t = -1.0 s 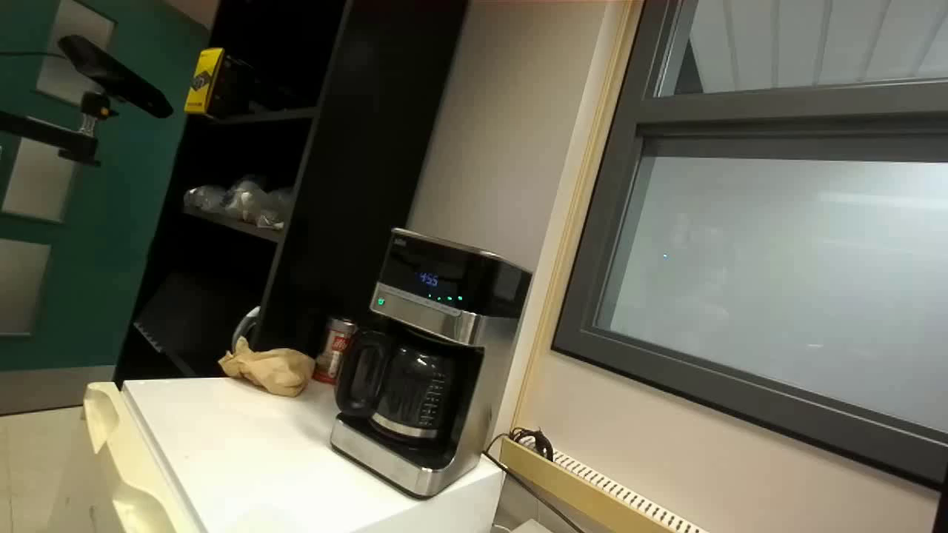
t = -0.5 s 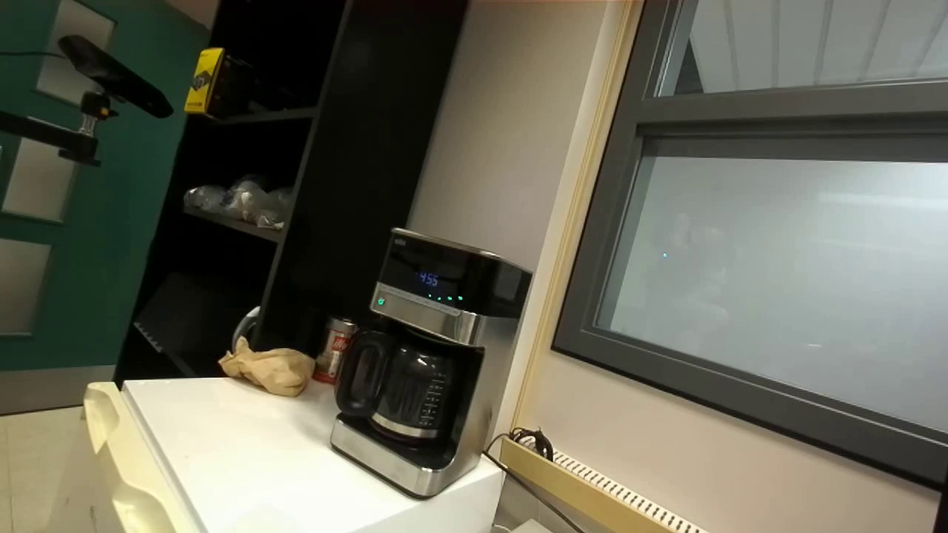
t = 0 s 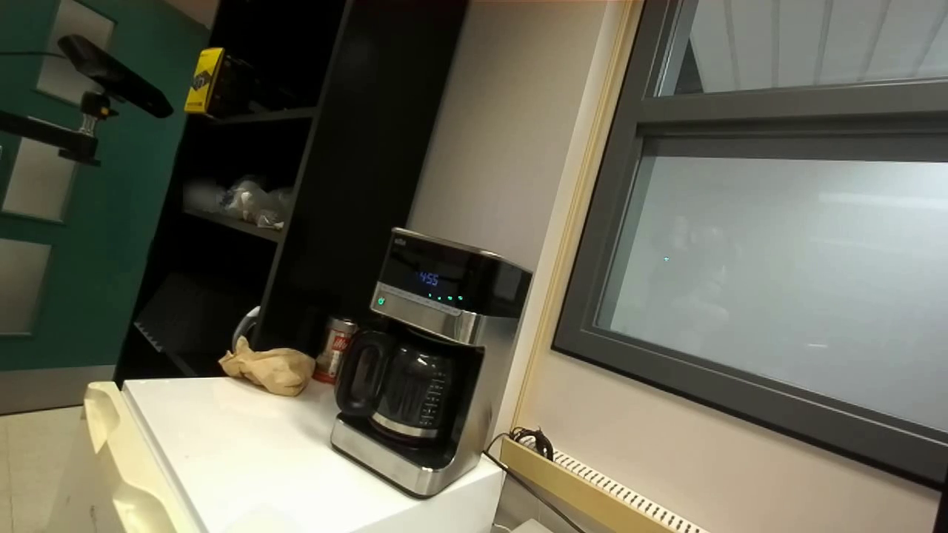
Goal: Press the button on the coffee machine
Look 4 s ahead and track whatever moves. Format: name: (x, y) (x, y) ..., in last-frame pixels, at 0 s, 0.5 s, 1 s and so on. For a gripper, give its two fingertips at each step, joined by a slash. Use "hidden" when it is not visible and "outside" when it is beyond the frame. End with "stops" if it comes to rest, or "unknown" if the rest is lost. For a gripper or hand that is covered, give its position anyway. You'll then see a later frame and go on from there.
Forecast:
gripper: outside (283, 90)/(185, 110) (379, 220)/(341, 226) (411, 264)/(410, 264) (439, 291)/(438, 291) (450, 306)/(449, 306) (458, 317)/(457, 317) (460, 323)/(459, 323) (448, 319)/(447, 319)

